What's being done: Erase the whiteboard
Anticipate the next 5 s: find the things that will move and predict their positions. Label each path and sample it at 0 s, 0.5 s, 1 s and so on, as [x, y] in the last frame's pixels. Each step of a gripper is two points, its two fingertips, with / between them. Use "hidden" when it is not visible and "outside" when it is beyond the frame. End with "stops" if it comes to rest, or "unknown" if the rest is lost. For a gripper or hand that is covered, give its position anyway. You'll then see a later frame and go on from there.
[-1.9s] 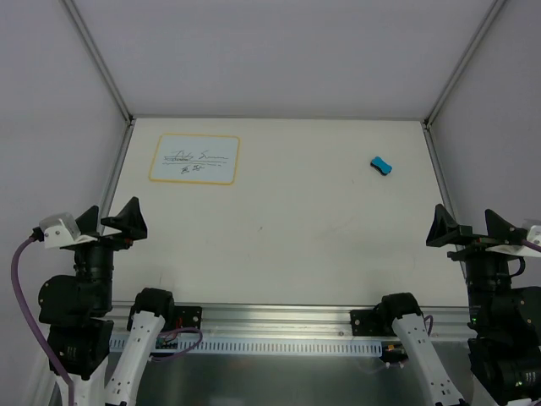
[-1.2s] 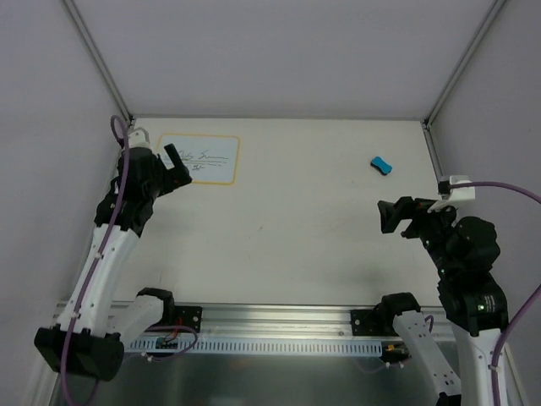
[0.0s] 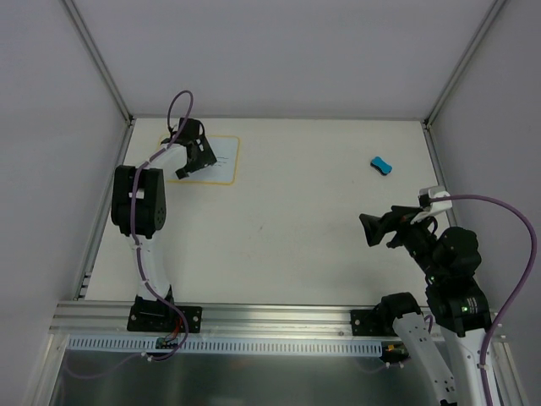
yellow-framed whiteboard: [195, 159] [196, 163] [200, 175] [213, 197] [219, 207] [220, 209] [220, 210] [220, 210] [220, 210] [233, 215] [251, 220]
robot's left gripper: [188, 174]/[210, 164] [192, 180]/[208, 171] [206, 194]/[220, 186] [247, 226]/[262, 220] [284, 240]/[302, 236] [228, 191]/[254, 182] [179, 177]/[203, 163] [175, 191]/[198, 176] [176, 195]/[198, 180] [185, 210]/[205, 194] [204, 222]/[227, 209]

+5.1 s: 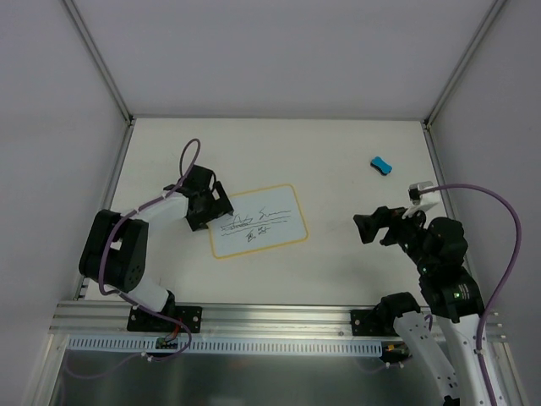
yellow-framed whiteboard: [256, 221] [272, 223] stops
blue bone-shaped eraser: [381, 166] [381, 166] hidden [381, 166] [381, 166] [381, 166] [377, 167] [376, 167] [374, 167] [374, 167] [358, 167]
robot's left gripper: [208, 226]/[231, 213] [227, 239]/[253, 229] [218, 222]/[244, 212] [198, 212]/[226, 206] [192, 209]/[221, 208] stops
robot's right gripper: [356, 215]/[384, 210] [356, 209]/[385, 213] [367, 179]/[395, 184] [369, 162]/[393, 164] [368, 156]/[391, 156] [365, 162]/[386, 164] [368, 166]/[382, 167] [372, 168]/[381, 169] [367, 169]/[380, 169] [367, 169]/[380, 168] [363, 169]/[371, 167]

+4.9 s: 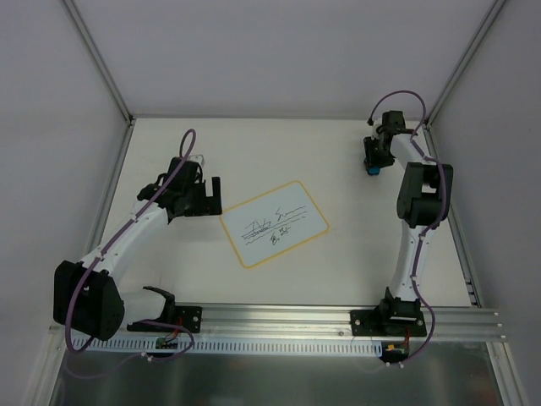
blue bone-shaped eraser: [372, 166] [322, 172] [277, 203] [264, 212] [259, 216] [254, 219] [254, 220] [274, 214] [282, 212] [256, 218] [261, 222]
robot's left gripper: [191, 211]/[221, 209] [190, 217]/[219, 211] [196, 228]/[221, 220] [203, 228]/[218, 222] [212, 219]/[221, 215] [217, 216]/[221, 214] [219, 215]/[222, 214] [221, 214]/[222, 213] stops
robot's right gripper: [368, 168]/[376, 167] [318, 174]/[326, 170] [267, 206]/[275, 202] [258, 220]/[266, 217] [253, 219]/[262, 216] [248, 222]/[256, 219] [247, 222]/[256, 220] [274, 215]/[283, 214] [276, 213]/[284, 211] [249, 222]/[257, 220] [261, 225]/[269, 223]

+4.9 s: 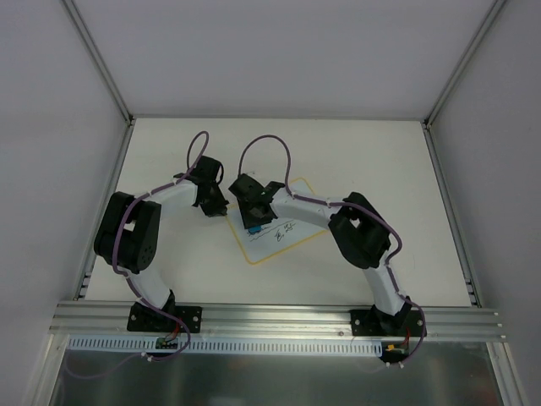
blue bone-shaped eraser: [254, 222] [288, 219] [289, 221] [281, 225] [286, 224] [273, 225] [261, 230] [267, 232] [272, 233] [283, 226] [302, 212]
robot's right gripper: [250, 226]/[259, 223] [292, 220]/[301, 219] [256, 227]/[265, 225] [247, 235]/[255, 232] [290, 224]/[299, 223] [271, 227]/[280, 225] [250, 234]/[258, 231] [294, 227]/[303, 227] [281, 232]/[290, 230] [272, 229]/[280, 227] [309, 213]/[318, 213]

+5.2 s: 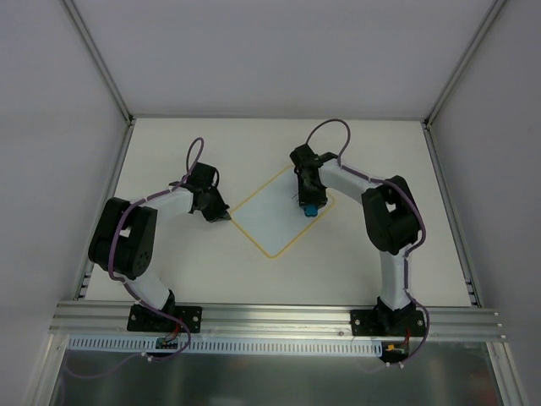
yellow-framed whiteboard: [281, 210] [280, 208] [279, 209] [274, 206] [270, 206] [269, 213] [269, 221] stops
blue bone-shaped eraser: [310, 206] [274, 198] [295, 194] [298, 190] [296, 190] [292, 206] [288, 222] [270, 219] [282, 209] [303, 200] [334, 196]
robot's right gripper: [306, 209]/[314, 209] [271, 201]/[279, 200] [292, 197]/[301, 197] [312, 197]/[320, 198] [293, 188]/[301, 189] [298, 208]/[306, 207] [284, 224]/[292, 222] [261, 222]/[269, 220] [293, 204]/[301, 203] [303, 199]/[311, 199] [348, 184]/[356, 185]

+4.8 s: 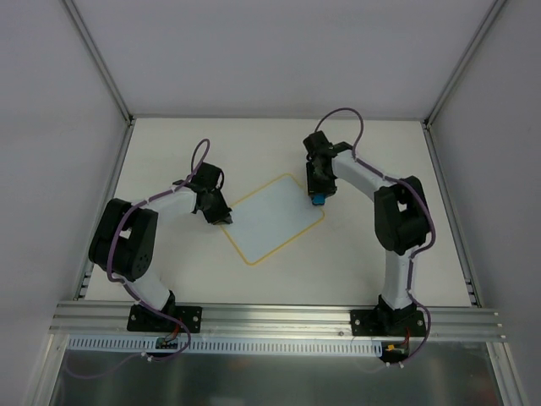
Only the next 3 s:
blue bone-shaped eraser: [318, 195] [353, 197] [387, 199] stops
robot's left gripper: [229, 221]/[231, 220] [210, 195]/[231, 187] [168, 193]/[200, 185] [145, 200]/[179, 192] [134, 199]/[171, 191] [92, 202]/[132, 195] [80, 213]/[120, 204]
robot's right gripper: [314, 197]/[323, 197] [378, 189]/[386, 191] [385, 200]/[393, 204] [380, 196]/[406, 206] [426, 164]/[463, 178] [434, 186]/[479, 194] [436, 196]/[482, 201]

